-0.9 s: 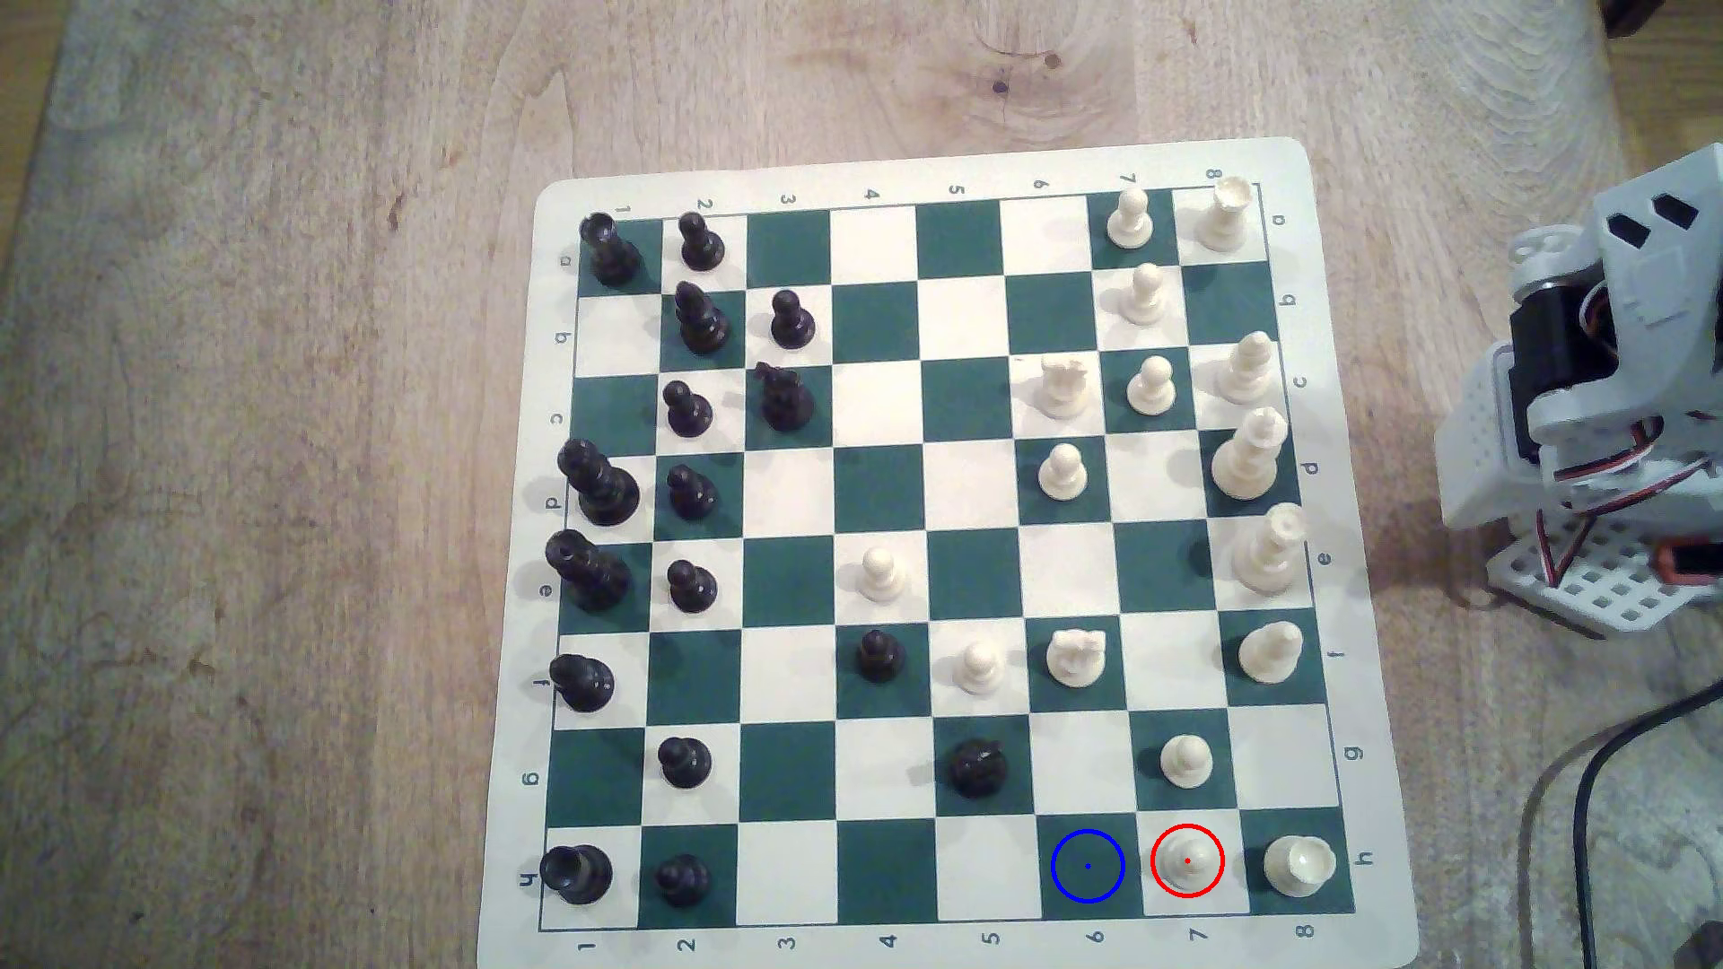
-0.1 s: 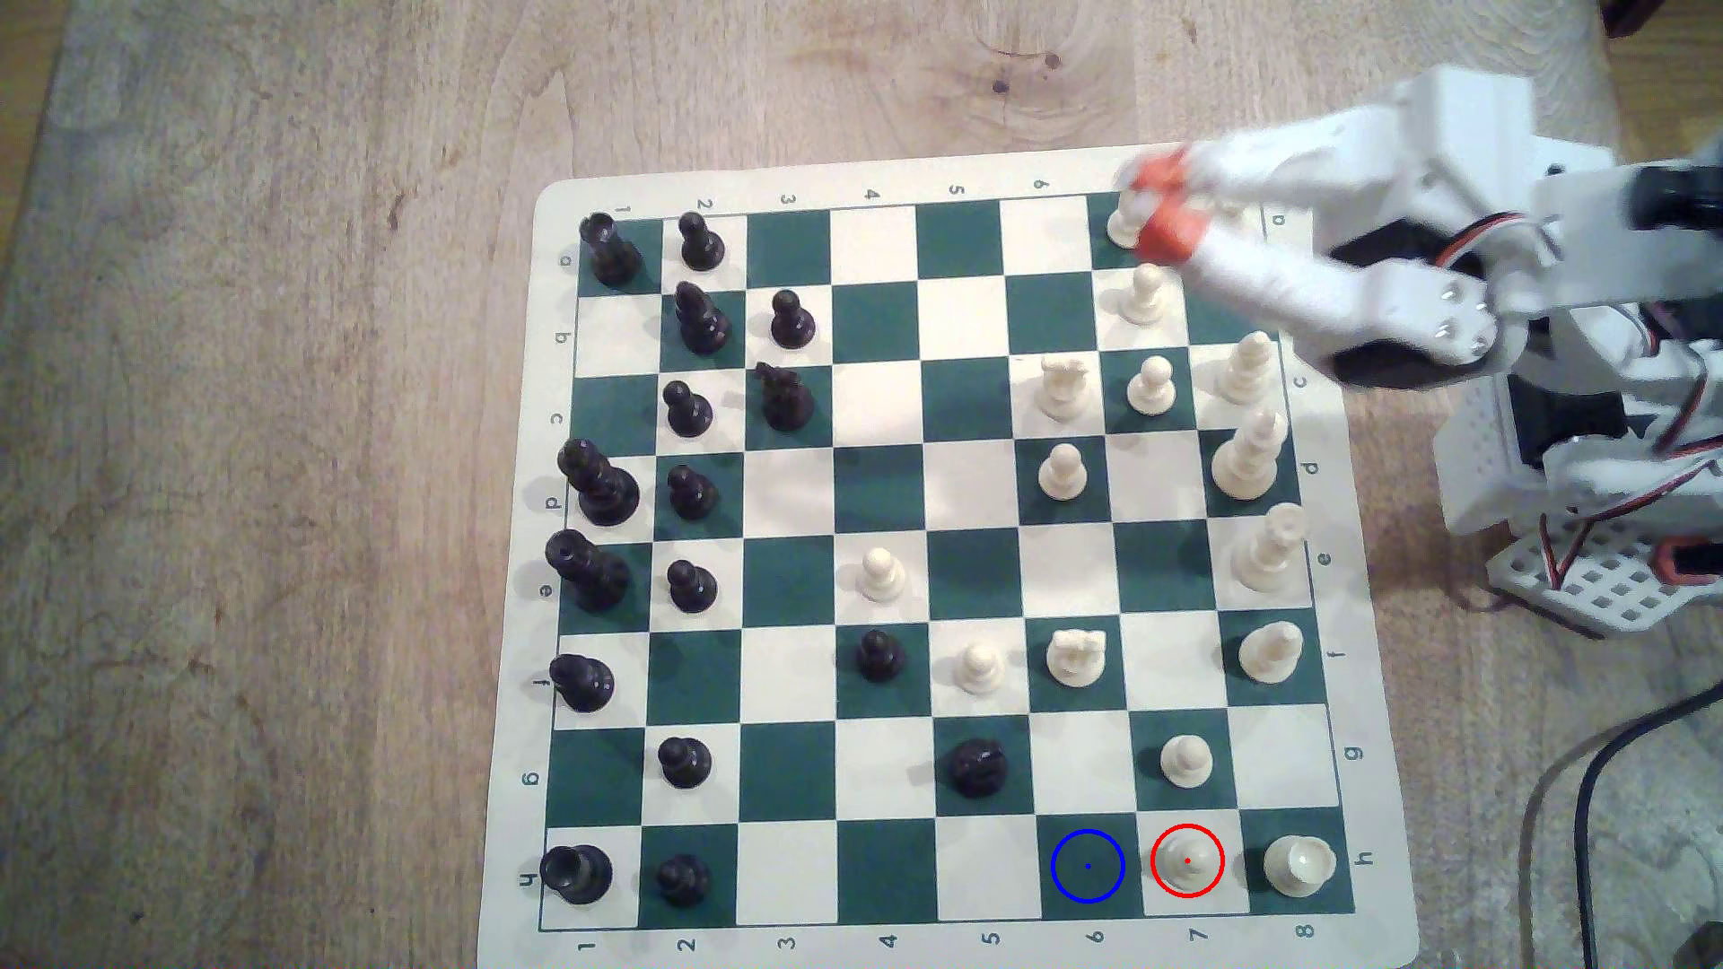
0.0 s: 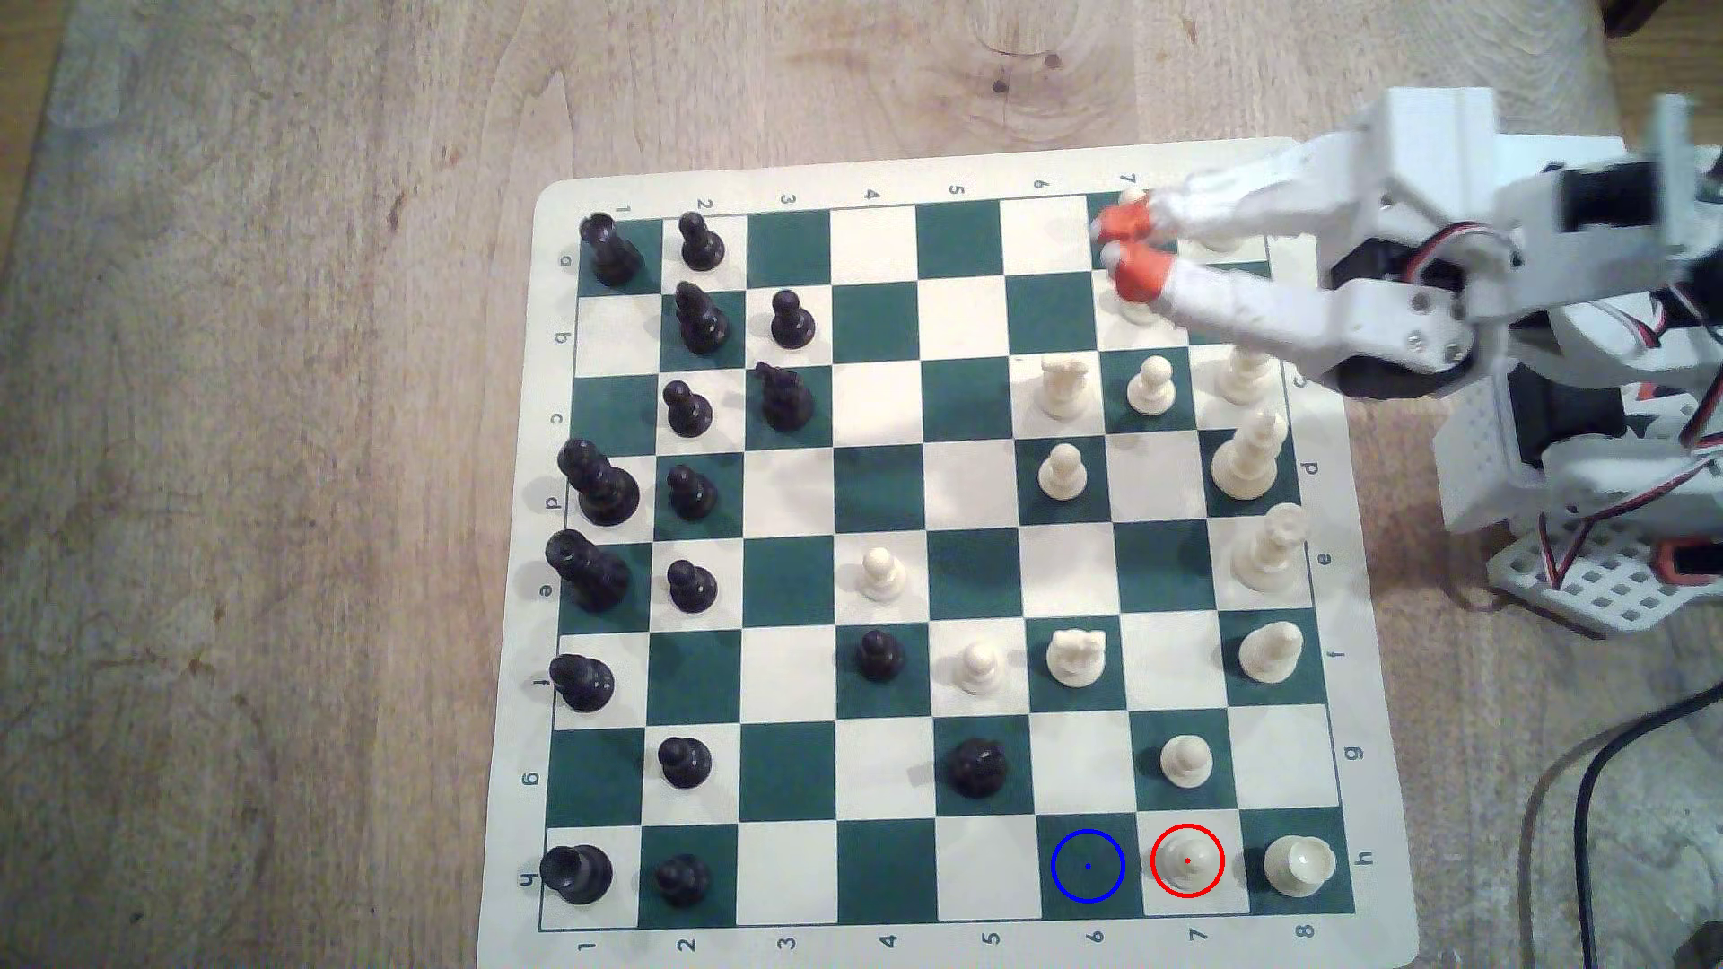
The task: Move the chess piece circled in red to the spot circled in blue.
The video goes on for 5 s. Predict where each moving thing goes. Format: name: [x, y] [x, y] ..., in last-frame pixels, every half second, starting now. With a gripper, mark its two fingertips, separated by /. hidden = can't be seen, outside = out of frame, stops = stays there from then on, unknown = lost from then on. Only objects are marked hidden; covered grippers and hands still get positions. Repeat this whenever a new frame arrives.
gripper: [1080, 257]/[1080, 257] [1097, 492]/[1101, 503] [1190, 728]/[1194, 734] [1191, 819]/[1233, 857] [1188, 844]/[1217, 869] [1189, 846]/[1222, 873] [1175, 869]/[1205, 895] [1180, 871]/[1204, 891] [1178, 897]/[1193, 910] [1082, 862]/[1096, 876] [1070, 869]/[1084, 883]

